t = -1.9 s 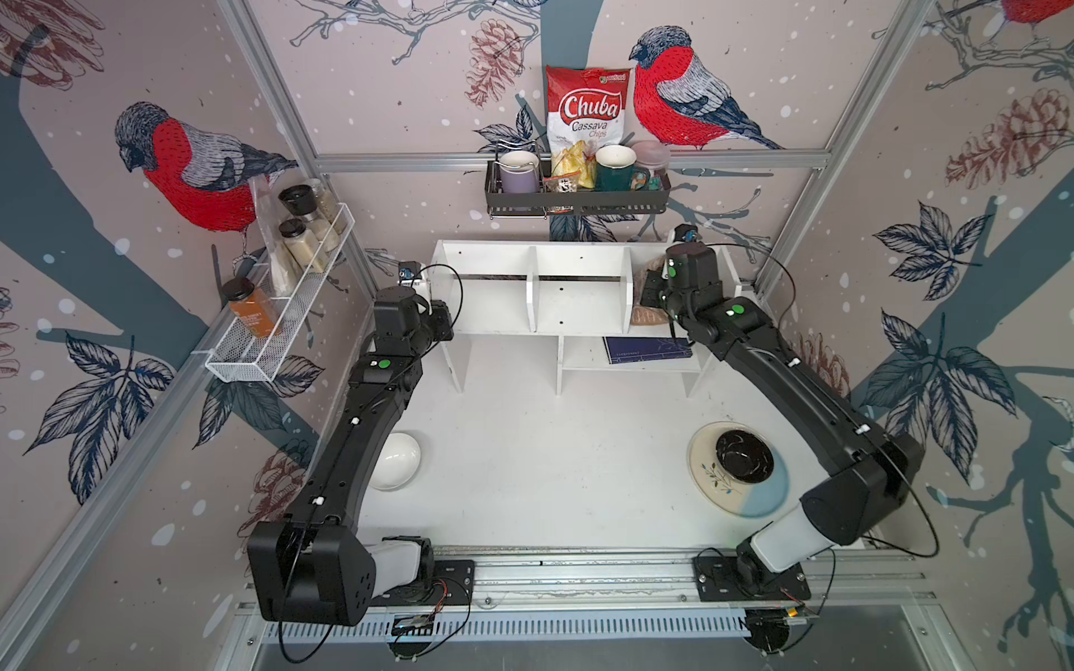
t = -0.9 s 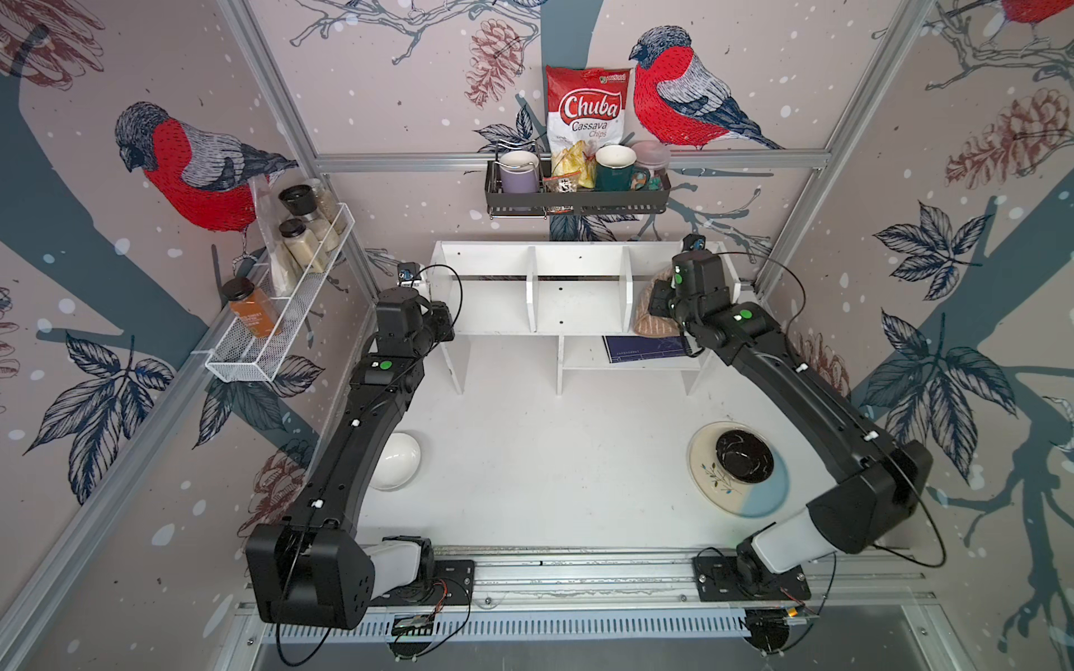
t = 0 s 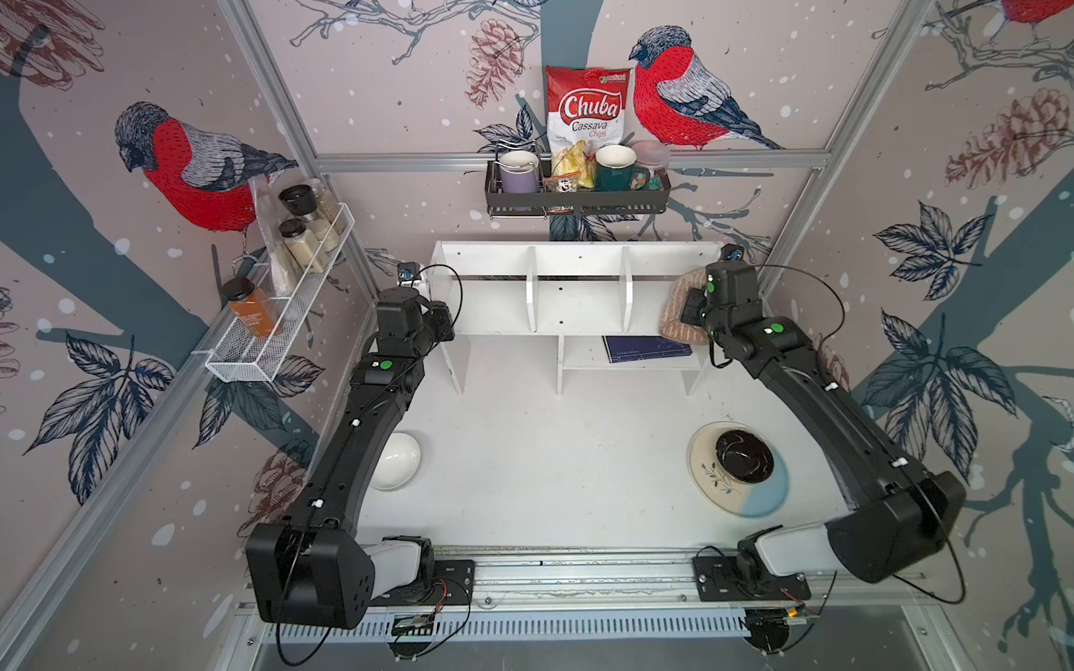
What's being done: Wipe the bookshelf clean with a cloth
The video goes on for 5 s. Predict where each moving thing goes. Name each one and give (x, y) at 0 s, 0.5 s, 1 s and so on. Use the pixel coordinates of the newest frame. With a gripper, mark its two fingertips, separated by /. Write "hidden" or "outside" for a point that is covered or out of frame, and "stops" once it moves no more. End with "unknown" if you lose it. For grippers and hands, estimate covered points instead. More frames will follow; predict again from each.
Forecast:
brown striped cloth: (685, 309) (660, 277) (696, 269) (691, 258) (669, 250) (695, 255) (699, 258) (711, 253) (705, 248) (674, 243) (642, 238)
robot's right gripper: (699, 296)/(701, 296) (672, 254)/(673, 255) (735, 236)/(737, 236) (707, 228)/(709, 229) (652, 227)/(653, 227) (730, 247)/(732, 248) (649, 232)/(650, 232) (684, 219)/(685, 219) (745, 260)/(747, 261) (711, 233)/(713, 234) (623, 230)/(625, 230)

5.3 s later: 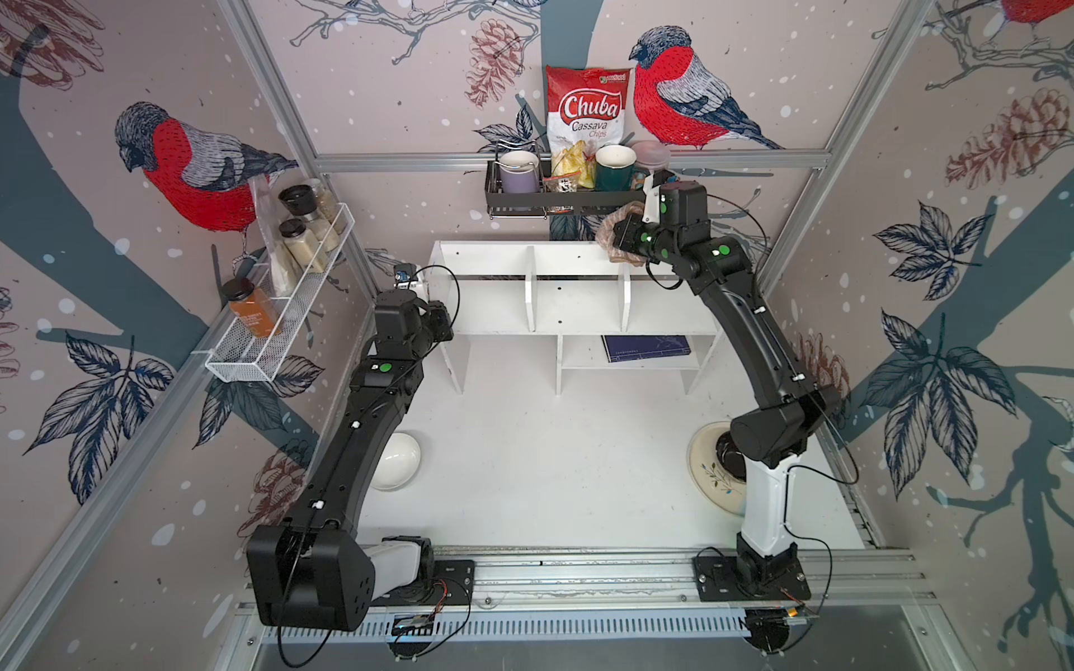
brown striped cloth: (623, 235) (621, 250) (582, 243) (626, 235) (703, 274) (683, 339) (609, 411) (584, 440) stops
robot's left gripper: (431, 305)/(436, 304) (430, 305)/(436, 304) (430, 305)/(436, 304) (428, 306)/(434, 305) (429, 307)/(434, 306) (430, 303)/(435, 302) (421, 323)/(439, 317) (390, 341)/(433, 322) (347, 377)/(393, 349) (380, 390)/(422, 374) (405, 389)/(445, 381)
robot's right gripper: (615, 227)/(617, 227) (615, 245)/(616, 245) (574, 235)/(575, 235) (640, 221)/(641, 222) (766, 254)/(768, 255) (698, 325)/(700, 325) (603, 401)/(604, 400) (561, 430)/(587, 425) (703, 363)/(748, 383) (793, 382)/(831, 420) (720, 376)/(762, 392)

